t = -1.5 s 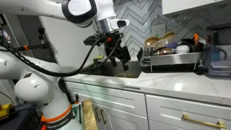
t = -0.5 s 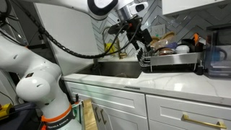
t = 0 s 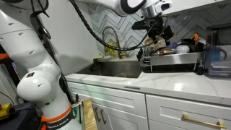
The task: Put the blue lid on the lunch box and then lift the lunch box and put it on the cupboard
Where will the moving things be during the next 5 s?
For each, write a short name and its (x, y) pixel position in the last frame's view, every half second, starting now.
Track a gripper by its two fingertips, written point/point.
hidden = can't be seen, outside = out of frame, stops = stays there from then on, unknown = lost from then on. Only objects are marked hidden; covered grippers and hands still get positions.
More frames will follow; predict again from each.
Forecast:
blue plastic lid: (166, 49) (166, 49) (166, 49) (166, 49) (166, 49) (166, 49) (166, 49) (168, 48) (169, 44) (170, 40) (168, 35)
gripper: (168, 45)/(156, 44) (168, 44)/(157, 41) (170, 46)/(161, 41) (171, 46)/(165, 41) (171, 48)/(166, 42) (172, 48)/(168, 43) (171, 47)/(170, 46) (172, 43)/(171, 43) (174, 39)/(174, 38) (177, 34)/(176, 33) (178, 26)/(177, 26)

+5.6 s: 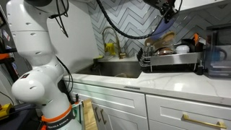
blue plastic lid: (163, 28) (162, 36) (161, 41) (161, 44) (162, 47) (163, 47) (163, 47) (162, 47) (163, 47) (164, 46) (164, 44)
gripper: (167, 23)/(166, 23) (168, 31)/(167, 31) (166, 36)/(166, 36) (168, 38)/(167, 37) (168, 40)/(167, 39) (170, 41)/(169, 40) (172, 44)/(169, 41) (171, 45)/(167, 41) (170, 43)/(167, 39) (170, 41)/(169, 40) (171, 39)/(170, 38)

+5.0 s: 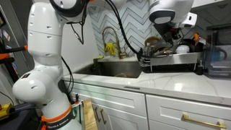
blue plastic lid: (164, 44) (166, 38) (169, 28) (161, 26) (159, 39) (158, 56) (158, 59) (161, 64) (164, 69) (167, 73) (168, 74)
clear plastic lunch box: (165, 46) (167, 41) (170, 32) (164, 32) (161, 46) (160, 62) (160, 65) (163, 71) (165, 75) (166, 78) (167, 79)
gripper: (171, 39)/(170, 38) (174, 32)/(173, 30) (179, 25)/(178, 23) (173, 23)/(172, 22) (164, 39)/(164, 37) (166, 60)/(166, 58) (167, 60)/(166, 57) (169, 67)/(168, 65) (172, 75)/(171, 72) (176, 76)/(175, 74) (177, 78)/(176, 73)

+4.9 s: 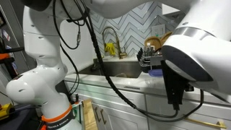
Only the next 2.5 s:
gripper: (176, 77)/(176, 74) (180, 81)/(177, 68) (183, 82)/(178, 64) (187, 74)/(175, 58) (186, 60)/(170, 51) (183, 49)/(167, 47)

